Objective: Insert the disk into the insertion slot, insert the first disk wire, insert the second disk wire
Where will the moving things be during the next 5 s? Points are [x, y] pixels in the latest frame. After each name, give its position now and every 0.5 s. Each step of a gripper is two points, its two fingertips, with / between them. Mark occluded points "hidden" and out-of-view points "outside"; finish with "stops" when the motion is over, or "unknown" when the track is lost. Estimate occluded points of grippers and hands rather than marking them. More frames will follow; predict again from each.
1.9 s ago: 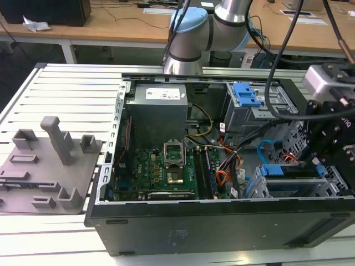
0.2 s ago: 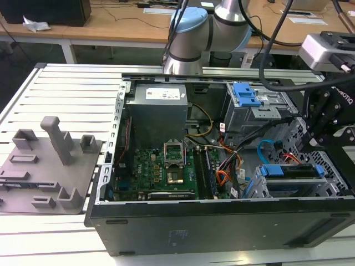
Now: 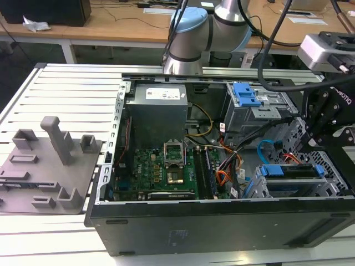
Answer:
gripper: [304, 147]/[304, 147] [304, 147]/[304, 147] [304, 147]/[304, 147] [304, 147]/[304, 147] [301, 142]/[307, 151] [294, 131]/[299, 140] [294, 131]/[300, 139] [293, 131]/[300, 140] [281, 133]/[288, 142] [273, 137]/[279, 145] [271, 139]/[278, 148]

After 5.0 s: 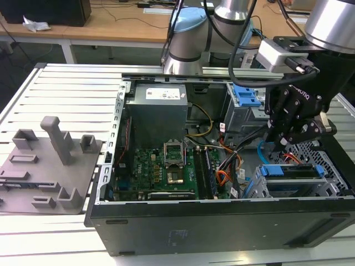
gripper: [271, 139]/[278, 148] [272, 138]/[278, 146] [273, 138]/[280, 146] [275, 140]/[281, 148] [277, 143]/[279, 145] [277, 144]/[280, 147] [281, 151]/[283, 154] [279, 148]/[281, 151] [279, 149]/[280, 152] [279, 149]/[280, 152] [286, 149]/[288, 152]

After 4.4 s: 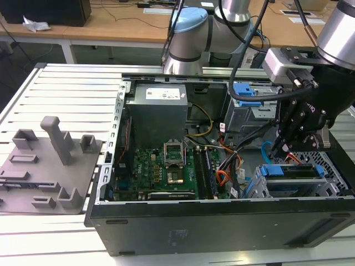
blue SATA cable: [270, 151] [272, 152] [273, 152] [275, 152] [277, 152] stops
gripper: [279, 149]/[280, 152] [284, 149]/[285, 152] [289, 151]/[290, 154] [291, 154]/[293, 157] [293, 156]/[295, 159] [294, 159]/[296, 162] stops

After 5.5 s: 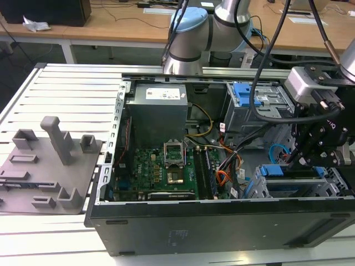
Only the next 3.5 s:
gripper: [294, 161]/[295, 164] [294, 160]/[296, 163] [294, 158]/[295, 161] [294, 159]/[296, 162] [294, 162]/[295, 165] [293, 163]/[294, 166] [293, 159]/[297, 166] [298, 153]/[302, 159]

